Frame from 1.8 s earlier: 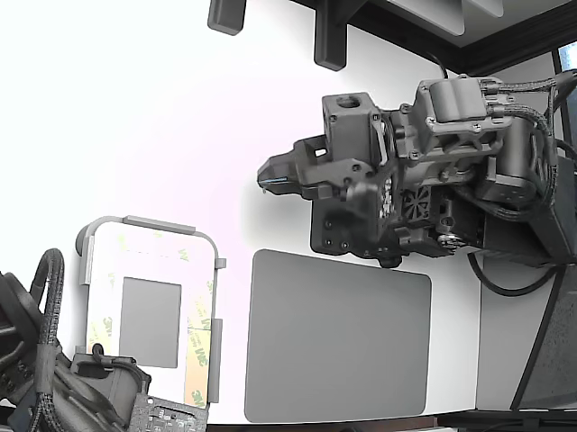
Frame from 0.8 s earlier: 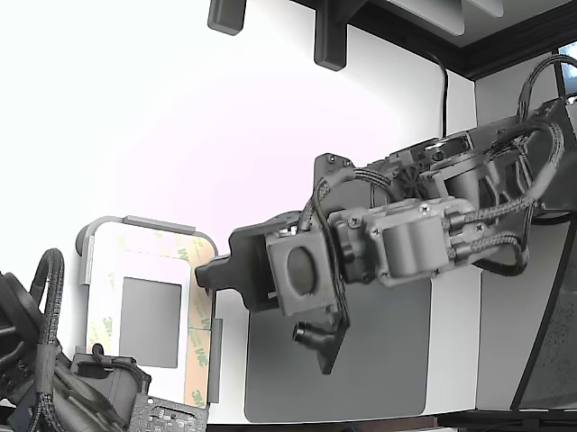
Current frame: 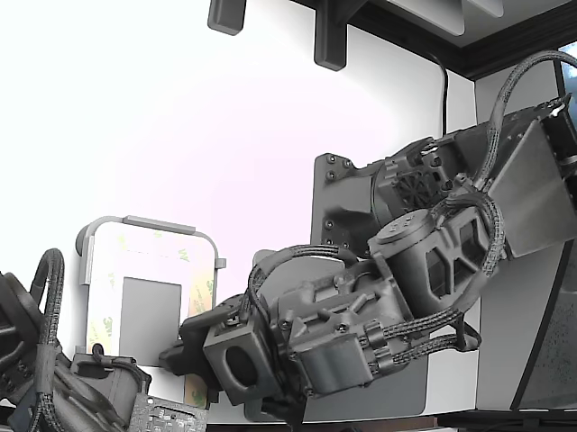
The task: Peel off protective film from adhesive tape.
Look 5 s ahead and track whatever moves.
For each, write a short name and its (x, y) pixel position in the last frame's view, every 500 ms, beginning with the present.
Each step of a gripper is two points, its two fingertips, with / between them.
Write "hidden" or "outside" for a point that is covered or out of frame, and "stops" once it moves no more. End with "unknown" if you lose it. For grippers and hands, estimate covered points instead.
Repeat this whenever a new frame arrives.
right gripper: (160, 359)/(171, 360) (163, 373)/(171, 375) (162, 380)/(169, 381) (161, 379)/(168, 381) (163, 381)/(169, 383) (164, 382)/(170, 383) (166, 386)/(171, 387) (164, 384)/(170, 386) (163, 383)/(169, 385) (166, 384)/(171, 386) (168, 385)/(172, 386)

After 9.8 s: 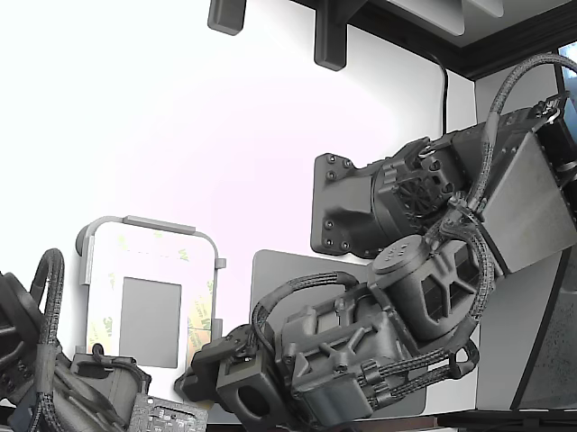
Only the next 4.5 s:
right gripper: (175, 384)/(178, 385) (172, 382)/(175, 382) (170, 376)/(173, 377) (171, 373)/(174, 373) (192, 363)/(198, 356) (231, 320)/(236, 309) (251, 234)/(254, 244) (271, 147)/(272, 178) (277, 113)/(275, 153) (274, 115)/(268, 154)

